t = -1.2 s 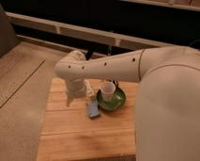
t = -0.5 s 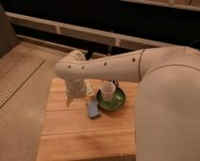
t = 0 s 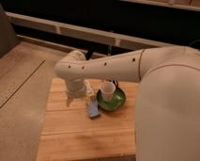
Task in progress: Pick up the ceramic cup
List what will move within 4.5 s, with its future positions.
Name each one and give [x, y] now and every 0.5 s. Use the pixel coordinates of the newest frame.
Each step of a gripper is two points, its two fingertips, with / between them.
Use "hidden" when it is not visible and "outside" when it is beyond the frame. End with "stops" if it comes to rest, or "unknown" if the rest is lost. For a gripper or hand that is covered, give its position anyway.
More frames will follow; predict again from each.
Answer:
robot's right gripper: [70, 106]/[89, 104] [70, 106]/[89, 104] [70, 106]/[89, 104] [82, 97]/[100, 94] [84, 86]/[101, 81] [82, 82]/[98, 78] [90, 87]/[106, 83] [91, 88]/[107, 85] [91, 94]/[107, 91] [99, 94]/[104, 93]

